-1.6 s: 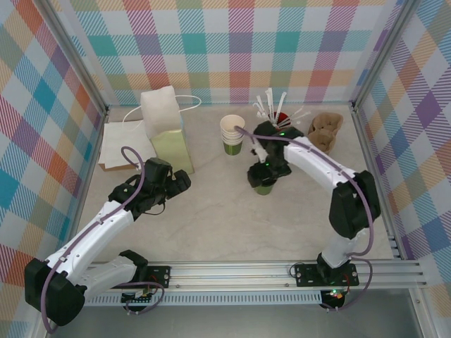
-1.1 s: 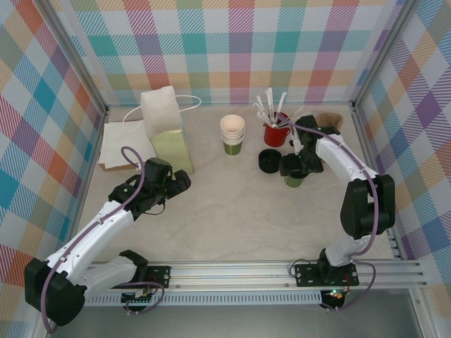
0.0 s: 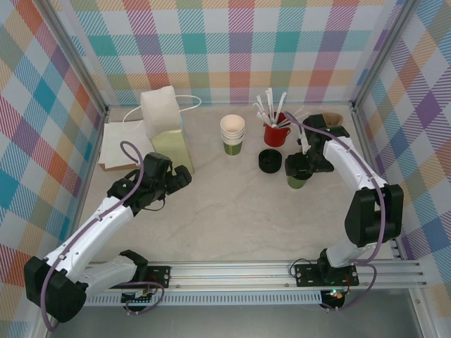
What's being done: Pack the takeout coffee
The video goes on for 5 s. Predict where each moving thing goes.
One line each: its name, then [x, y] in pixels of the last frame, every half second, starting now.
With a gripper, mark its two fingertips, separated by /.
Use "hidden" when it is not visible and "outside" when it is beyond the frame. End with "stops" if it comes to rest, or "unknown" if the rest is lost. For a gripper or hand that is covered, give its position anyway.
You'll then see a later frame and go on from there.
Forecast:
paper bag with white handles: [168, 132] [168, 132] [168, 132] [168, 132] [168, 132] [168, 133] [168, 133] [176, 137] [199, 163] [208, 168] [209, 168]
robot's left gripper: [161, 187]/[184, 175] [157, 176]/[181, 165] [143, 157]/[170, 146] [132, 139]/[159, 129] [126, 136]/[151, 125] [131, 128]/[150, 119] [145, 124]/[146, 123] [148, 129]/[148, 129] [176, 157]/[176, 157] [183, 161]/[188, 160] [176, 157]/[190, 154]
robot's right gripper: [292, 172]/[317, 170] [293, 156]/[319, 156] [286, 148]/[309, 149] [283, 150]/[305, 152] [285, 153]/[308, 155] [286, 154]/[309, 156] [287, 153]/[311, 156] [308, 146]/[334, 152] [329, 140]/[343, 150] [326, 144]/[334, 151] [328, 143]/[330, 145]

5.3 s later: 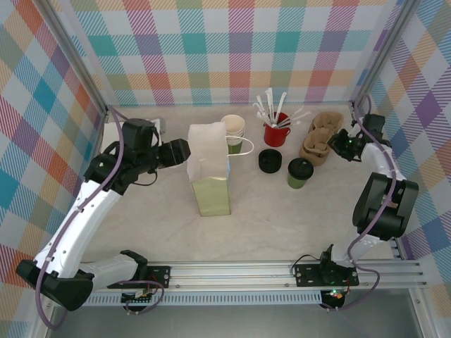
brown pulp cup carrier: [322, 134] [324, 120] [295, 114] [255, 111] [235, 110] [230, 109] [224, 117] [220, 127] [218, 130] stops
robot's left gripper: [170, 153]/[187, 149] [173, 146]/[189, 142] [185, 134]/[199, 128] [191, 127]/[202, 121] [206, 129]/[215, 124] [214, 130]/[218, 128] [214, 134]/[214, 134] [203, 145]/[203, 145] [204, 148]/[204, 148] stops
robot's right gripper: [329, 143]/[330, 143] [332, 132]/[333, 133] [300, 132]/[300, 132] [263, 129]/[264, 129] [246, 128]/[247, 128] [242, 128]/[243, 128] [241, 129]/[246, 130] [256, 137]/[272, 119] [237, 150]/[244, 116] [217, 144]/[220, 117] [217, 139]/[219, 122]

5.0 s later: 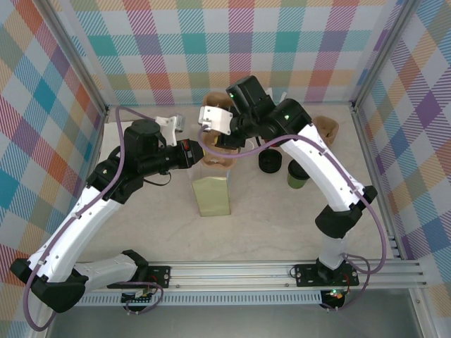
brown pulp cup carrier: [218, 130] [218, 130] [219, 129] [213, 135] [208, 141] [208, 145] [209, 146] [211, 146] [212, 146] [211, 148] [209, 152]
robot's left gripper: [205, 148]/[205, 148] [205, 148]/[205, 148] [194, 146]/[204, 145] [161, 153]/[176, 148] [174, 159]/[187, 153] [178, 165]/[188, 161] [179, 172]/[189, 167] [183, 175]/[191, 171] [183, 175]/[191, 171] [183, 171]/[190, 168] [184, 170]/[190, 168]
robot's right gripper: [217, 139]/[219, 123] [216, 138]/[217, 126] [217, 136]/[219, 126] [210, 136]/[212, 127] [204, 145]/[205, 138] [202, 151]/[204, 145] [208, 147]/[210, 141] [212, 144]/[215, 138] [215, 146]/[218, 141] [214, 154]/[216, 148] [212, 158]/[213, 151]

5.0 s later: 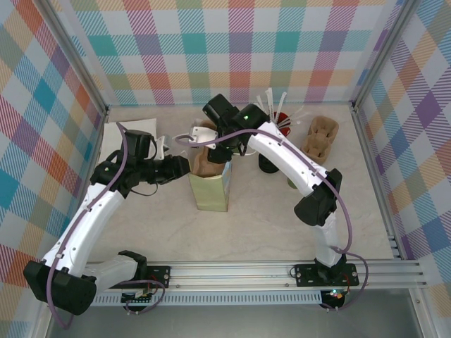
paper bag with white handles: [211, 165] [213, 165] [213, 173] [214, 172] [216, 172] [217, 173] [218, 173] [221, 170] stops
brown pulp cup carrier: [209, 152] [212, 152] [212, 159] [215, 159] [217, 159] [220, 160] [222, 160] [221, 163] [223, 165] [227, 171] [227, 171]
robot's left gripper: [184, 170]/[190, 168] [187, 172]/[193, 169] [188, 172]/[194, 170] [187, 172]/[193, 170] [186, 171]/[192, 169] [185, 171]/[191, 169] [185, 171]/[191, 169] [189, 172]/[195, 171] [190, 172]/[196, 170] [189, 173]/[198, 170] [176, 162]/[191, 158]
robot's right gripper: [212, 158]/[213, 151] [216, 158]/[217, 151] [213, 162]/[214, 154] [217, 164]/[219, 156] [221, 162]/[223, 154] [223, 164]/[225, 156] [224, 163]/[226, 155] [224, 165]/[227, 158] [223, 168]/[228, 156] [218, 159]/[225, 144] [233, 132]/[255, 110]

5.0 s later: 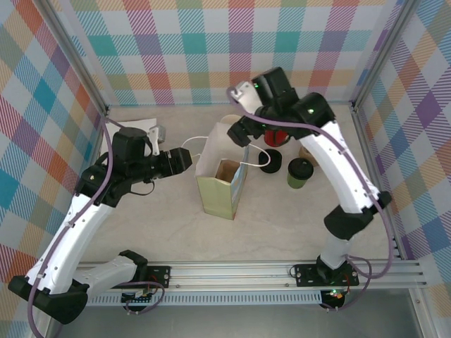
green coffee cup with black lid: [299, 173] [299, 173] [299, 173] [299, 173] [299, 173] [299, 172] [297, 165] [296, 158] hidden hidden hidden
robot's left gripper: [176, 162]/[191, 158] [171, 156]/[189, 153] [162, 158]/[188, 153] [162, 158]/[188, 154] [162, 158]/[188, 154] [163, 158]/[188, 154] [164, 160]/[190, 155] [178, 162]/[199, 158] [186, 169]/[202, 165] [193, 170]/[206, 166] [196, 173]/[207, 170]
robot's right gripper: [234, 131]/[256, 109] [286, 151]/[314, 145] [297, 178]/[324, 178] [291, 184]/[316, 185] [287, 177]/[312, 177] [288, 176]/[308, 175] [290, 174]/[312, 173] [280, 158]/[303, 154] [251, 145]/[274, 135] [215, 153]/[235, 141] [210, 162]/[229, 150]

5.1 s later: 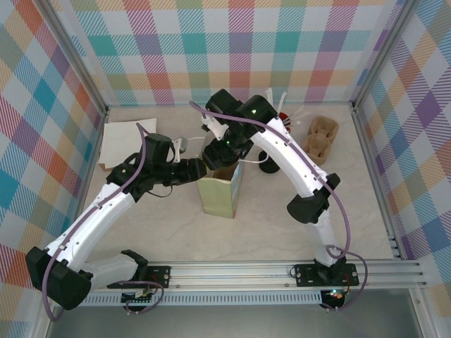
paper bag with white handles: [221, 170] [221, 170] [222, 171] [224, 171] [225, 172] [226, 172] [230, 176] stops
robot's left gripper: [196, 173]/[207, 170] [194, 175]/[205, 172] [189, 173]/[202, 168] [177, 172]/[193, 165] [176, 178]/[193, 171] [185, 171]/[203, 163] [183, 168]/[201, 160] [186, 166]/[204, 160] [189, 164]/[207, 159] [184, 163]/[202, 158] [183, 162]/[201, 157]
robot's right gripper: [212, 164]/[231, 151] [214, 166]/[232, 152] [216, 172]/[234, 158] [217, 177]/[234, 163] [216, 179]/[233, 164] [217, 181]/[234, 167] [220, 182]/[237, 167] [220, 182]/[237, 167] [221, 184]/[238, 169] [224, 187]/[241, 173] [222, 190]/[238, 176]

